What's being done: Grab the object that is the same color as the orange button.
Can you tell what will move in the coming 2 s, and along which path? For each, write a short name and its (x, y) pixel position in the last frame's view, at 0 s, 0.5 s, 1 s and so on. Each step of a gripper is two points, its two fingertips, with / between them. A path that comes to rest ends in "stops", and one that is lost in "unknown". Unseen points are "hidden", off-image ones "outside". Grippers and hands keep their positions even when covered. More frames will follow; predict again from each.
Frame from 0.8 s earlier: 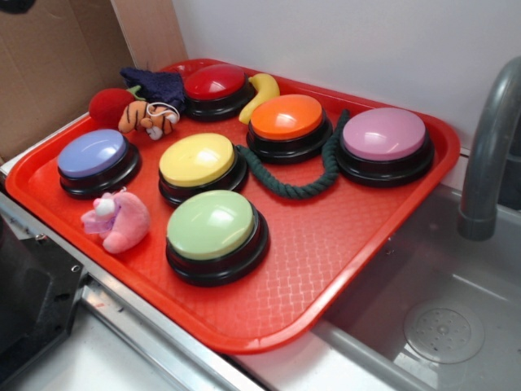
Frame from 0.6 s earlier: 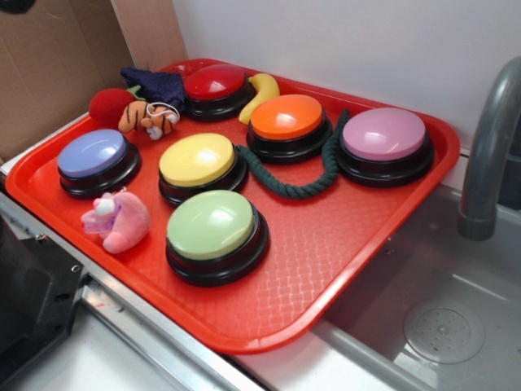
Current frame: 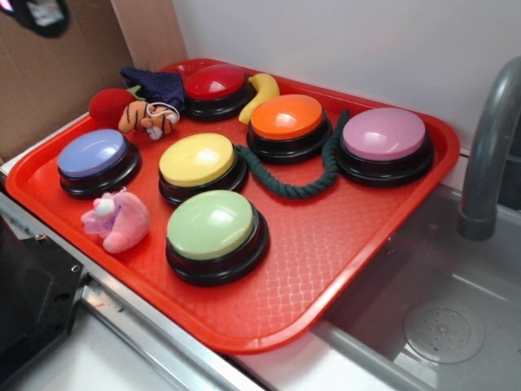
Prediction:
robot's right gripper: (24, 14)/(58, 30) (76, 50)/(110, 72) (138, 90)/(164, 113) (151, 113)/(170, 133) (151, 116)/(166, 131)

